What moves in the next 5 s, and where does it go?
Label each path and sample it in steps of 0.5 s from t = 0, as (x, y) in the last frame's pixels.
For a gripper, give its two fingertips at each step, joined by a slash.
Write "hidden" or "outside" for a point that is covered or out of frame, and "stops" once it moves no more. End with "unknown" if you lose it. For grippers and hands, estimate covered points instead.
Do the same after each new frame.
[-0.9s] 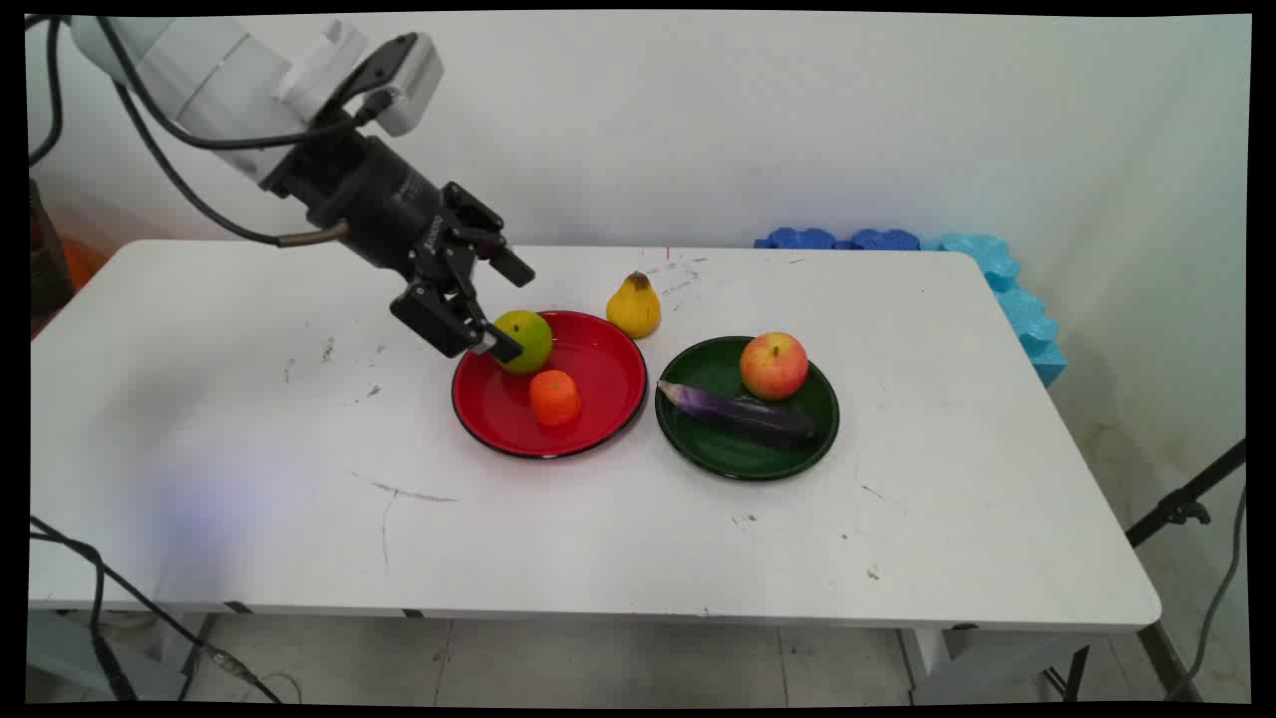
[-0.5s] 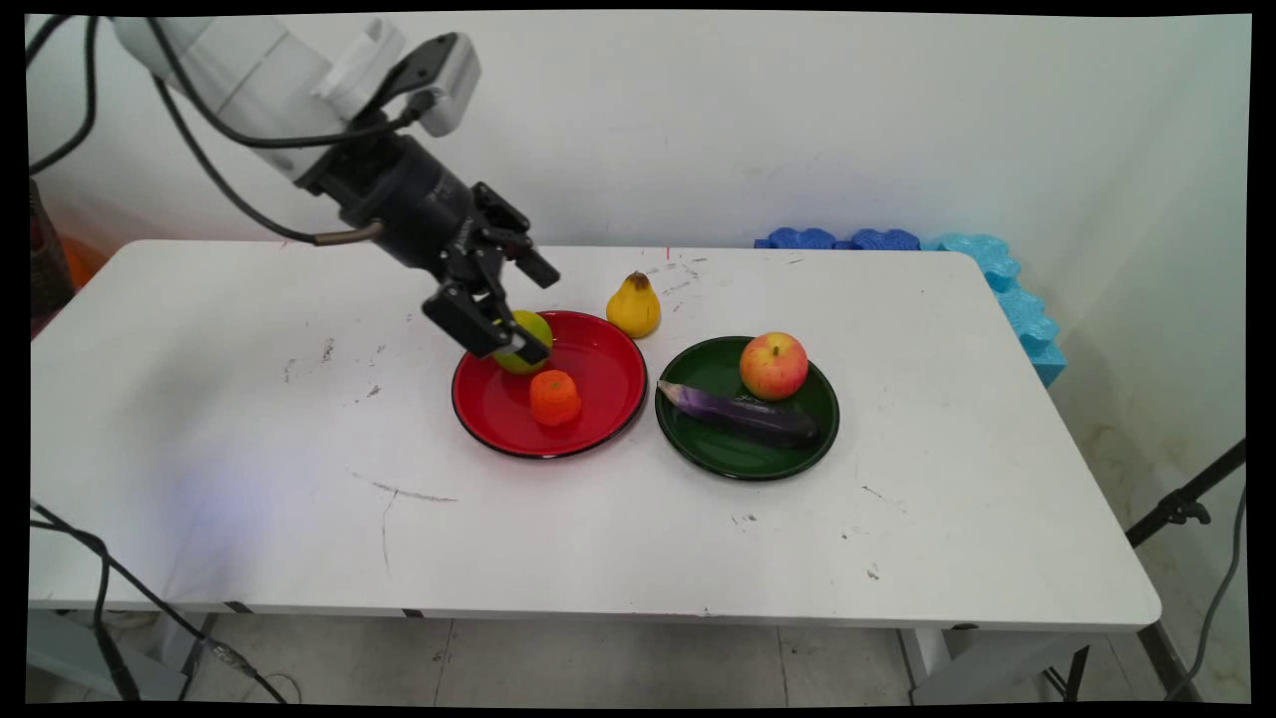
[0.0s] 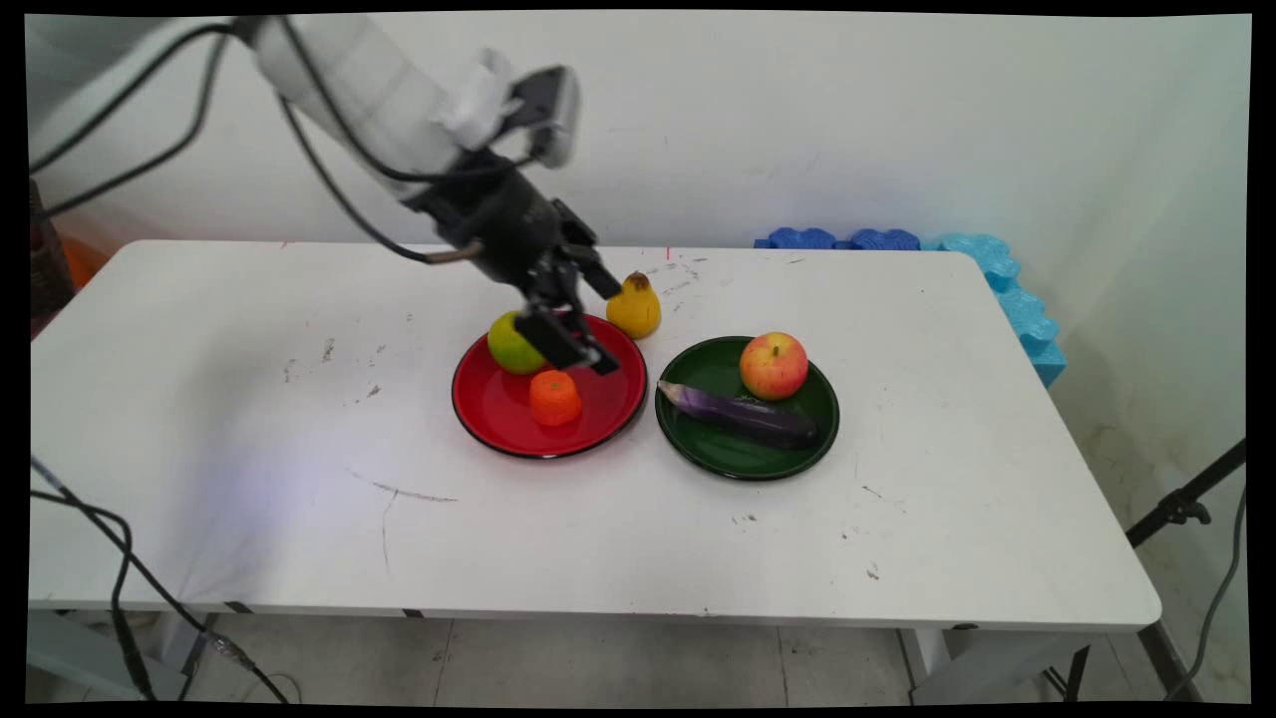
purple eggplant: (740, 415) (740, 415) (740, 415) (740, 415) (740, 415) (740, 419) (739, 409) (738, 391) (683, 422) (627, 466) (622, 515)
black two-finger gripper: (608, 369)/(614, 291) (664, 395)/(668, 323) (692, 419)/(697, 348) (716, 441)/(721, 372) (730, 454)/(733, 386) (735, 444)/(737, 400) (739, 427)/(741, 393) (745, 409)/(745, 375) (689, 442)/(690, 407) (631, 488)/(633, 452) (626, 536)/(628, 501)

